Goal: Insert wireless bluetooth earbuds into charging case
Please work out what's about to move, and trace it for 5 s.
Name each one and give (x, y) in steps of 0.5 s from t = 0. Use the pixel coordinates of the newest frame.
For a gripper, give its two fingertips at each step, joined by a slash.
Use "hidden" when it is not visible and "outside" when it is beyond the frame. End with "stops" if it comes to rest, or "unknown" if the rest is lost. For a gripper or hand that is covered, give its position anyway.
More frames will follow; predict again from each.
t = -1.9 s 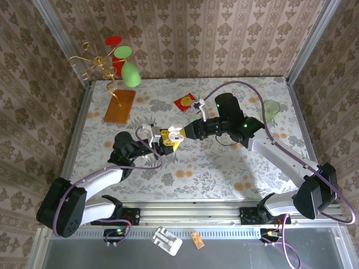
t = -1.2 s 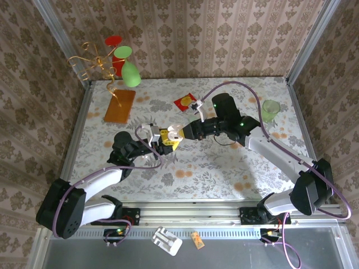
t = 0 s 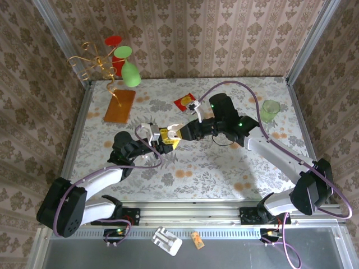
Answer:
white round charging case: (174, 132) (170, 128) (163, 124) (161, 118) (160, 116) (160, 116) (160, 116) (161, 116) (162, 116) stops
white wireless earbud: (176, 134) (172, 130) (165, 127) (163, 121) (163, 118) (163, 118) (163, 118) (164, 118) (165, 119) stops
robot's left gripper: (176, 133)/(179, 139) (175, 130)/(177, 137) (164, 124)/(167, 130) (162, 118)/(165, 125) (161, 116)/(165, 124) (162, 116)/(165, 124) (162, 116)/(165, 124) (162, 116)/(165, 124) (165, 117)/(168, 124) stops
robot's right gripper: (177, 133)/(180, 130) (181, 131)/(188, 125) (184, 133)/(192, 130) (158, 151)/(163, 148) (146, 156)/(151, 152) (142, 157)/(147, 153) (146, 155)/(148, 153) (193, 148)/(195, 147) (202, 152)/(207, 150) (201, 150)/(209, 149) (197, 150)/(203, 149)

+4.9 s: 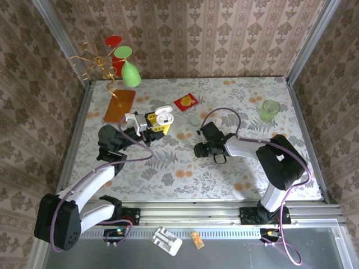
white round charging case: (164, 117) (165, 117) (165, 117) (162, 117) (159, 117) (158, 118) (158, 118) (159, 118) (164, 120) (169, 120) (174, 120)
white wireless earbud: hidden hidden hidden hidden hidden hidden hidden hidden hidden (181, 132) (171, 123)
robot's left gripper: (166, 116)/(169, 124) (166, 117)/(169, 124) (167, 117)/(170, 124) (166, 117)/(170, 124) (166, 118)/(169, 125) (158, 117)/(162, 125) (159, 118)/(163, 125) (159, 118)/(163, 125) (165, 120)/(168, 127) (170, 120)/(174, 127) (173, 120)/(177, 127)
robot's right gripper: (197, 150)/(204, 148) (201, 156)/(207, 155) (200, 154)/(208, 152) (199, 159)/(205, 158) (199, 156)/(206, 153) (197, 159)/(201, 153) (199, 160)/(202, 156) (200, 159)/(202, 157) (203, 147)/(205, 146) (183, 131)/(185, 129) (170, 122)/(172, 121)

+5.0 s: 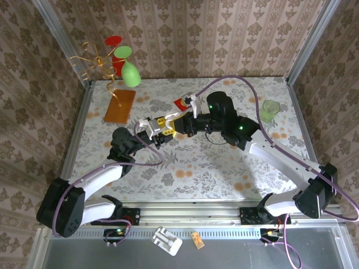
white round charging case: (174, 120) (174, 120) (173, 120) (174, 121) (174, 122) (174, 123) (174, 122) (171, 120) (173, 121) (186, 130) (199, 140)
robot's left gripper: (173, 120)/(177, 127) (173, 120)/(177, 127) (173, 120)/(177, 126) (173, 120)/(177, 126) (173, 120)/(177, 127) (175, 122)/(178, 129) (174, 120)/(177, 127) (173, 117)/(177, 124) (171, 114)/(177, 125) (164, 123)/(176, 141) (165, 136)/(175, 153)
robot's right gripper: (170, 123)/(172, 121) (167, 122)/(169, 121) (166, 122)/(170, 119) (167, 120)/(172, 116) (172, 114)/(180, 108) (173, 109)/(182, 104) (182, 112)/(191, 111) (174, 117)/(176, 120) (174, 118)/(174, 119) (191, 121)/(194, 123) (198, 136)/(202, 139)

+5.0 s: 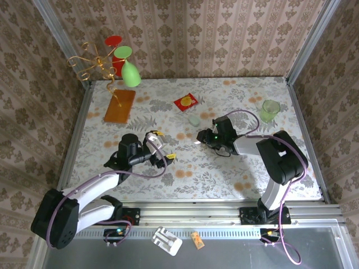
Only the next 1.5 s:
robot's left gripper: (165, 136)/(175, 153) (148, 125)/(164, 139) (116, 133)/(135, 137) (112, 128)/(132, 130)
robot's right gripper: (198, 137)/(202, 139) (212, 121)/(229, 124) (237, 121)/(258, 121) (242, 125)/(261, 125)

